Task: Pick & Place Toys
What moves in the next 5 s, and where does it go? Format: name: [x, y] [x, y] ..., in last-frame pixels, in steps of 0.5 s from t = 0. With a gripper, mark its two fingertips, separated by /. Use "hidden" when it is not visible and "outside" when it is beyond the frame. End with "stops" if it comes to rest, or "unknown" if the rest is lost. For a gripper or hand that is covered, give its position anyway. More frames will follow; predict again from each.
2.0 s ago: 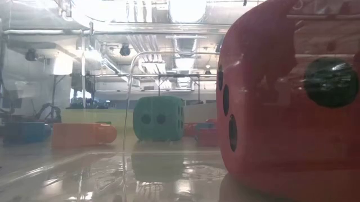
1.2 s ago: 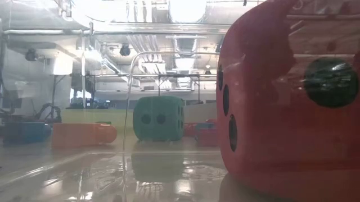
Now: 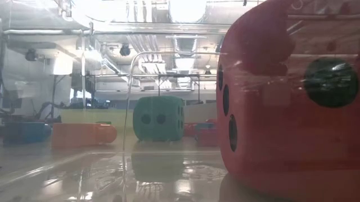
green foam die: hidden hidden hidden hidden hidden hidden [167, 2] [132, 12] [135, 38] [153, 64] [148, 60]
red foam die: [298, 99] [298, 99] [298, 99] [298, 99] [298, 99] [298, 99] [298, 99] [298, 99] [299, 97] [301, 88] [302, 95]

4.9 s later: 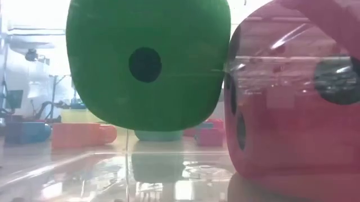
green foam die: [148, 56] [150, 75] [155, 70] [158, 75] [161, 70] [163, 56] [167, 56] [163, 53] [151, 57] [147, 71] [152, 84]
red foam die: [303, 98] [300, 82] [313, 67] [310, 67] [304, 77] [305, 95] [310, 95] [314, 95] stops
clear plastic bin: [181, 104] [182, 93] [180, 82] [180, 81] [182, 87] [187, 100] [191, 101] stops
right gripper: outside [169, 22]/[168, 65] outside outside [177, 31]/[175, 70] outside outside outside outside outside [186, 35]/[169, 61]

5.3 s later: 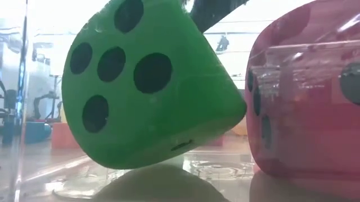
green foam die: [148, 82] [158, 90] [175, 100] stops

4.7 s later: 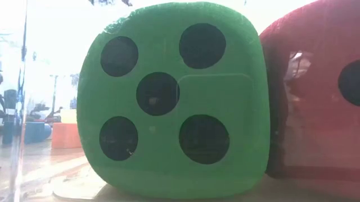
right gripper: outside outside outside outside [239, 42]/[276, 45] [206, 51]/[241, 57] [190, 55]/[226, 62] [188, 53]/[222, 61] [188, 51]/[222, 59] [209, 49]/[243, 55] [238, 49]/[272, 55]

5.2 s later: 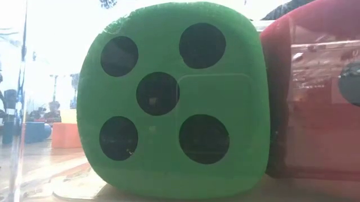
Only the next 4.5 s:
right gripper: [250, 50]/[284, 56] outside outside outside outside [250, 48]/[284, 53] [247, 45]/[283, 50] [241, 41]/[282, 44] [243, 37]/[280, 39] [247, 34]/[278, 36]

